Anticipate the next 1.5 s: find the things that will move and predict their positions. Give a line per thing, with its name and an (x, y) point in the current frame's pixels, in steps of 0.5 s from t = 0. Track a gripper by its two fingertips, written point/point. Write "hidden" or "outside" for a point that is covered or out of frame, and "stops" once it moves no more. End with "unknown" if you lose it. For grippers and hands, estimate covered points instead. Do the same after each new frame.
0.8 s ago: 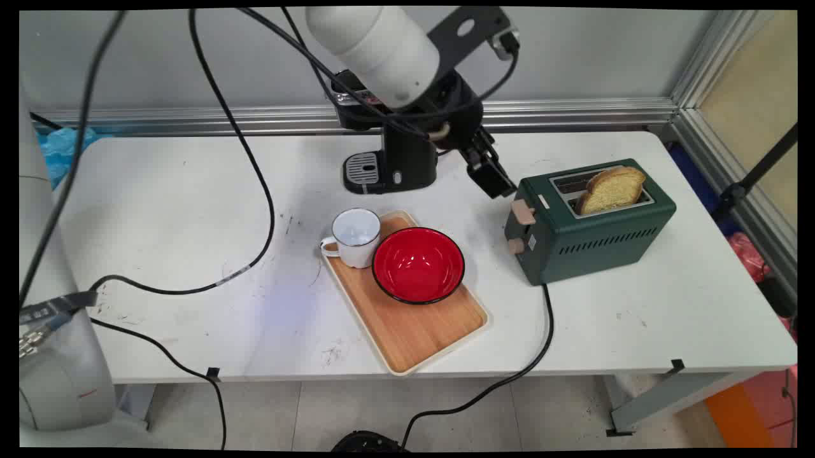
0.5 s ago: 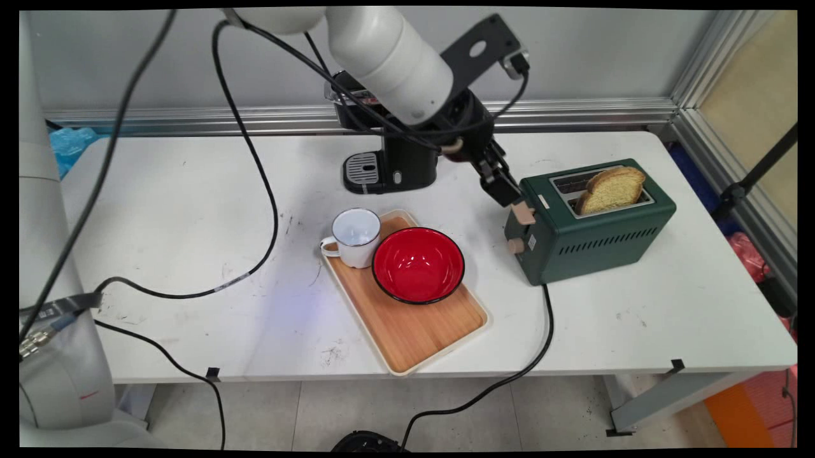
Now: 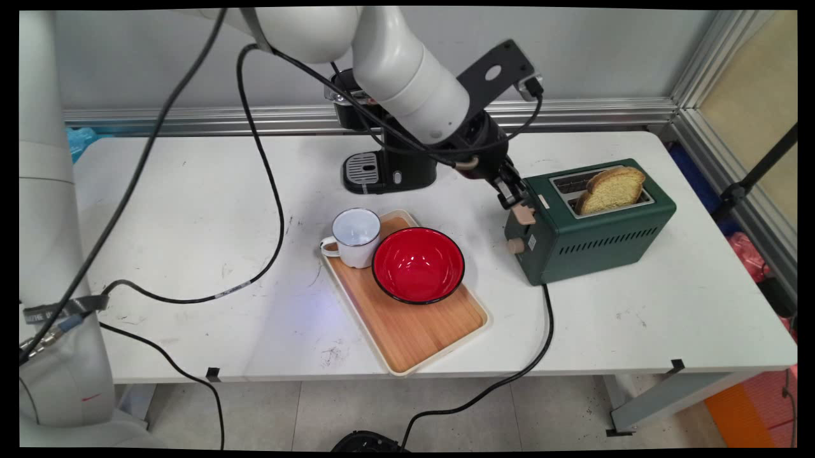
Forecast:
pink toaster lever: (523, 212) (523, 214) (522, 222) (521, 230)
robot gripper: (521, 206)/(526, 201) (523, 212)/(528, 207) (521, 221)/(527, 216) (520, 229)/(525, 224)

